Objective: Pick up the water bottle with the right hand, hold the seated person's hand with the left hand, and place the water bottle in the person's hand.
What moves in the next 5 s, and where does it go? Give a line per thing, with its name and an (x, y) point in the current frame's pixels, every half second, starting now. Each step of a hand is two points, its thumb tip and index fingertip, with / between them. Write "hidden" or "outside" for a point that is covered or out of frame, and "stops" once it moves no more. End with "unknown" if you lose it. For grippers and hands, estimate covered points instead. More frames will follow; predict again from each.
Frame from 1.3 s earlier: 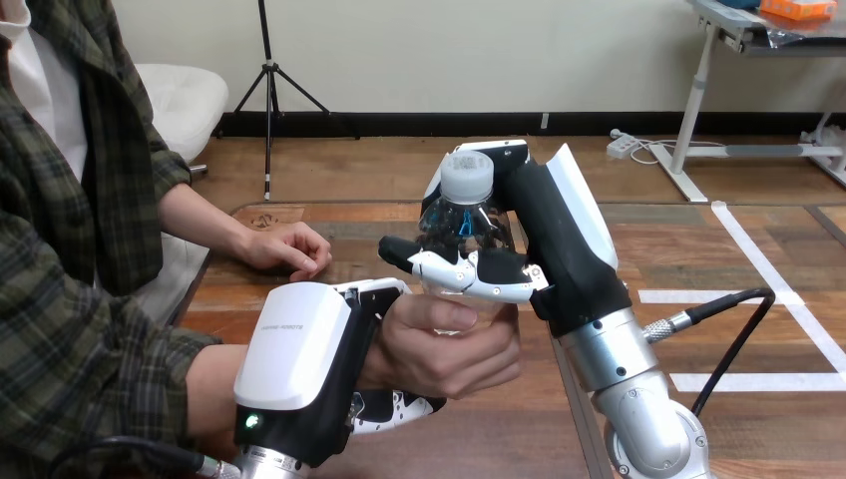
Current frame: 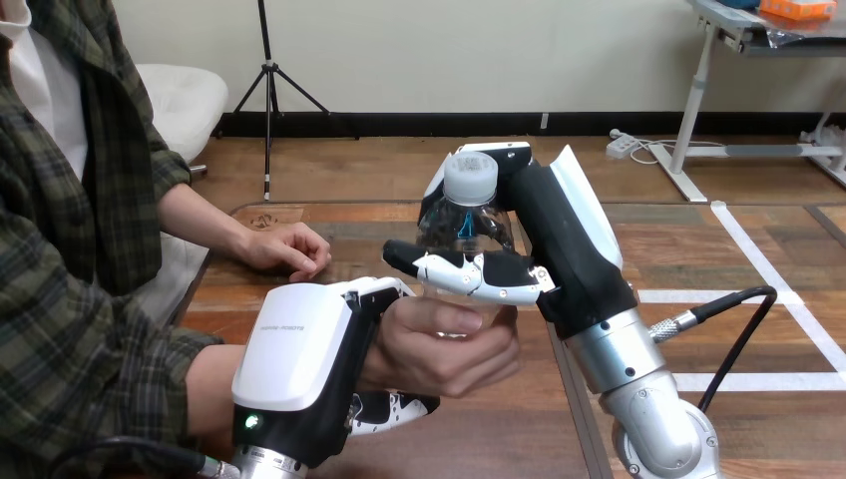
clear plastic water bottle: (464, 258) (461, 256) (462, 255) (466, 254) (467, 257) (471, 255) (477, 251) (478, 264) (477, 277) (456, 272) (408, 246)
left robot hand: (436, 402)/(406, 288) (434, 410)/(414, 277) (442, 421)/(403, 248) (457, 424)/(400, 228) (471, 431)/(409, 229) (491, 429)/(421, 228) (512, 424)/(433, 225) (493, 369)/(452, 239) (476, 349)/(458, 248) (471, 343)/(467, 253) (477, 341)/(482, 256)
right robot hand: (387, 250)/(423, 206) (391, 246)/(402, 177) (392, 241)/(407, 117) (398, 235)/(444, 73) (405, 237)/(457, 72) (422, 233)/(477, 79) (443, 226)/(499, 86) (482, 203)/(527, 76) (506, 186)/(552, 55) (518, 177)/(570, 40) (521, 176)/(575, 40)
human hand on the right: (480, 322)/(513, 308) (480, 319)/(508, 306) (483, 321)/(507, 307) (490, 318)/(510, 306) (497, 321)/(513, 310) (499, 318)/(512, 309) (500, 314)/(509, 306) (506, 315)/(516, 315) (488, 326)/(494, 330) (458, 319)/(461, 327) (426, 283)/(426, 297)

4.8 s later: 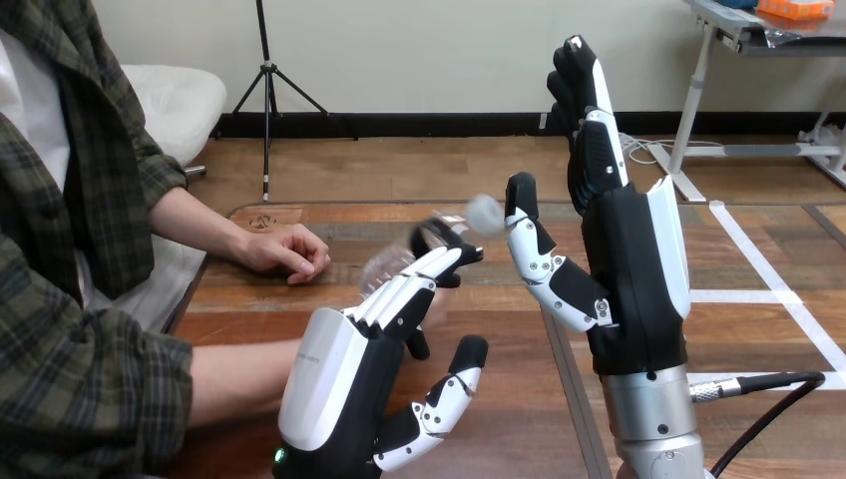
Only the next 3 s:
clear plastic water bottle: (426, 254) (381, 233) (340, 241) (304, 255) (280, 260) (269, 271) (272, 273)
left robot hand: (476, 341)/(480, 254) (478, 341)/(486, 258) (480, 346)/(489, 263) (475, 354)/(487, 269) (470, 349)/(490, 267) (462, 346)/(479, 256) (459, 351)/(477, 259)
right robot hand: (521, 176)/(575, 40) (521, 176)/(575, 40) (522, 180)/(577, 44) (524, 186)/(581, 52) (529, 198)/(589, 69) (530, 216)/(587, 92) (539, 219)/(591, 98)
human hand on the right: (436, 298)/(439, 308) (411, 262)/(407, 281) (373, 268)/(369, 283) (338, 282)/(341, 290) (311, 288)/(316, 282) (298, 299)/(305, 294) (300, 301)/(307, 298)

